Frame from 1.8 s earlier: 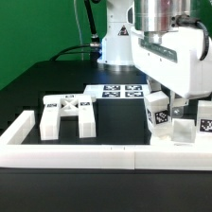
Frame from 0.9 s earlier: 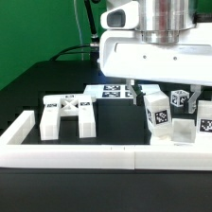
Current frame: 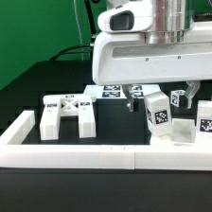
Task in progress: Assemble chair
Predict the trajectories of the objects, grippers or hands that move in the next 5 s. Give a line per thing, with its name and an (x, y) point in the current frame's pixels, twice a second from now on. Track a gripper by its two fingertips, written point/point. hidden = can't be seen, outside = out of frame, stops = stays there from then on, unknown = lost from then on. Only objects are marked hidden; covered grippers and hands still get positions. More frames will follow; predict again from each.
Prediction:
white chair leg: (158, 115) (161, 115) (161, 116) (161, 116) (169, 116) (169, 116) (170, 116) (171, 116) (171, 116) (168, 115) (169, 116)
white chair seat with attached leg: (185, 135) (185, 135) (185, 135) (186, 136) (192, 136) (193, 136) (193, 136) (194, 136) (194, 136) (190, 135) (191, 136)
gripper: (139, 109)/(180, 107) (149, 109)/(170, 107) (150, 109)/(169, 108) (154, 108)/(172, 111) (165, 107)/(176, 112) (163, 105)/(181, 114) (155, 106)/(191, 113) (150, 107)/(193, 109) (147, 110)/(188, 107) (157, 110)/(176, 109) (157, 110)/(177, 111)

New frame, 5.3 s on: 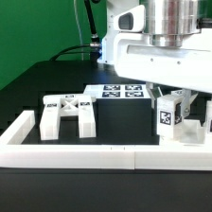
white chair leg: (170, 117) (175, 117) (177, 118) (177, 118) (177, 118) (177, 118) (175, 117) (172, 118) (175, 119) (176, 119) (177, 119)
gripper: (160, 110)/(177, 113) (170, 109)/(181, 114) (168, 107)/(187, 115) (159, 104)/(198, 111) (156, 107)/(199, 109) (155, 110)/(195, 108) (164, 110)/(183, 109) (164, 110)/(182, 110) (167, 110)/(185, 113) (173, 109)/(187, 114) (164, 106)/(197, 114)

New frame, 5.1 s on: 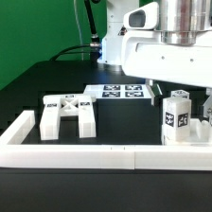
gripper: (162, 106)/(200, 113) (158, 109)/(201, 111) (157, 111)/(198, 109) (159, 111)/(191, 108) (166, 111)/(183, 110) (167, 110)/(186, 112) (172, 110)/(189, 114) (165, 108)/(196, 115) (156, 108)/(199, 112) (153, 110)/(196, 110) (158, 112)/(191, 109)

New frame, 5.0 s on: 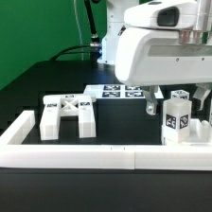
white chair seat with attached leg: (196, 136) (195, 136) (195, 136) (195, 136) (196, 136) (196, 136) (195, 135) (193, 132) (192, 131) stops
gripper: (158, 112)/(191, 109) (165, 112)/(182, 110) (162, 111)/(181, 111) (166, 111)/(186, 114) (172, 111)/(189, 115) (173, 110)/(188, 115) (165, 108)/(203, 116) (160, 110)/(204, 113) (157, 112)/(199, 112) stops

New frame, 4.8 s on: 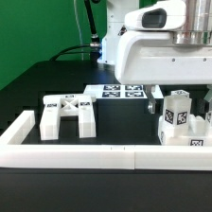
white chair leg: (177, 116) (176, 118) (174, 117) (171, 116) (173, 118) (175, 119) (177, 120) (177, 121) stops
white chair seat with attached leg: (191, 130) (191, 131) (190, 130) (190, 131) (192, 131) (194, 132) (195, 134) (196, 135) stops
gripper: (160, 112)/(200, 111) (152, 112)/(193, 111) (155, 112)/(195, 111) (167, 112)/(185, 112) (162, 113)/(181, 114) (163, 113)/(180, 116) (161, 112)/(174, 117) (162, 112)/(170, 118) (159, 109)/(174, 120) (153, 109)/(185, 119) (149, 111)/(188, 117)

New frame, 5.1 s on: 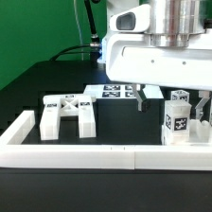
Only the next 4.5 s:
white chair leg: (177, 122) (177, 122) (177, 122) (176, 122) (174, 122) (169, 120) (166, 119) (167, 120) stops
white chair seat with attached leg: (196, 136) (196, 136) (196, 136) (195, 136) (194, 136) (191, 134) (189, 133) (190, 134) stops
gripper: (149, 111)/(190, 117) (150, 112)/(194, 115) (154, 114)/(197, 116) (152, 116)/(193, 116) (163, 116)/(182, 116) (161, 114)/(180, 116) (154, 112)/(181, 116) (151, 101)/(192, 106) (153, 92)/(193, 96) (147, 94)/(185, 97)

